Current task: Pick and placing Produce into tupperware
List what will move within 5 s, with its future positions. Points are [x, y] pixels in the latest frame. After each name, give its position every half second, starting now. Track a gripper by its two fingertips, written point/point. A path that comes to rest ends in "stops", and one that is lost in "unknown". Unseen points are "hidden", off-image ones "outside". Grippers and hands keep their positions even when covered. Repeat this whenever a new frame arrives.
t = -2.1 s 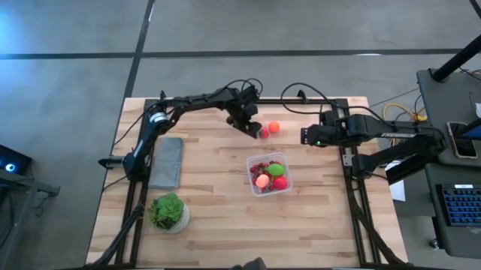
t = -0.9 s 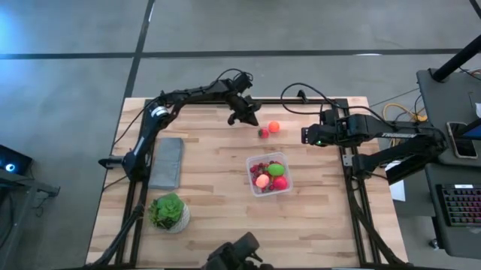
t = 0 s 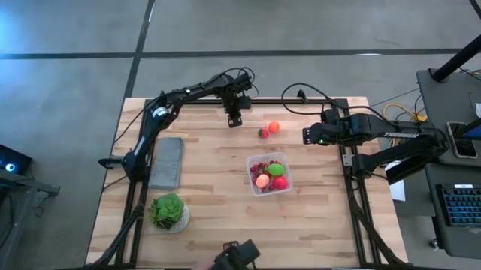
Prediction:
orange: [274, 127] [274, 127] [274, 127] [274, 127] [267, 133] [254, 144] [253, 146] [255, 146] [264, 146] [268, 146] [268, 146]
red strawberry: [263, 133] [263, 133] [263, 133] [263, 133] [256, 138] [239, 150] [234, 154] stops
robot's left gripper: [237, 121]/[237, 121] [255, 122]/[255, 122] [265, 117]/[265, 117] [248, 124]/[248, 124] [237, 133]/[237, 133] [234, 133]/[234, 133] [236, 135]/[236, 135] [241, 148]/[241, 148] [247, 144]/[247, 144] [240, 142]/[240, 142] [229, 127]/[231, 129]
robot's right gripper: [315, 132]/[319, 131] [315, 132]/[319, 131] [296, 133]/[297, 133] [284, 126]/[285, 126] [281, 123]/[282, 123] [265, 131]/[267, 131] [277, 127]/[279, 127] [284, 127]/[285, 127] [296, 125]/[297, 125] [285, 137]/[288, 136] [267, 140]/[278, 138]

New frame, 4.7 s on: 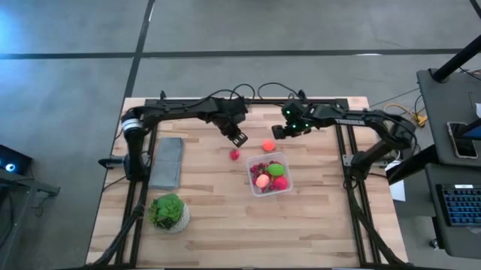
orange: [268, 146] [268, 146] [269, 144] [269, 143] [268, 146] [262, 156] [256, 167] stops
robot's left gripper: [236, 136]/[236, 136] [220, 122]/[223, 124] [212, 122]/[215, 124] [212, 126]/[214, 128] [213, 136]/[215, 139] [223, 145]/[224, 148] [228, 143]/[229, 152] [225, 146]/[233, 153] [228, 146]/[237, 151] [230, 149]/[240, 153] [230, 151]/[240, 155]
robot's right gripper: [277, 137]/[284, 135] [264, 145]/[276, 143] [262, 147]/[274, 144] [266, 148]/[275, 146] [264, 145]/[273, 142] [272, 164]/[280, 155] [276, 157]/[287, 146] [287, 150]/[300, 140] [290, 153]/[303, 143] [294, 155]/[307, 145] [294, 154]/[308, 144]

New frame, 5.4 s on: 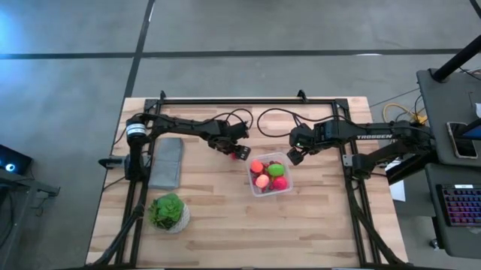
red strawberry: [234, 154] [257, 148] [262, 158] [267, 169] [271, 177] stops
robot's left gripper: [232, 152]/[239, 155] [253, 144]/[258, 149] [266, 161]/[269, 166] [265, 155]/[271, 162] [242, 153]/[244, 165] [202, 153]/[196, 165] [191, 155]/[184, 167] [197, 162]/[194, 173] stops
robot's right gripper: [294, 154]/[308, 144] [294, 154]/[308, 144] [297, 146]/[312, 139] [299, 145]/[313, 136] [302, 161]/[307, 149] [327, 163]/[319, 149] [326, 165]/[318, 147] [303, 160]/[307, 144] stops

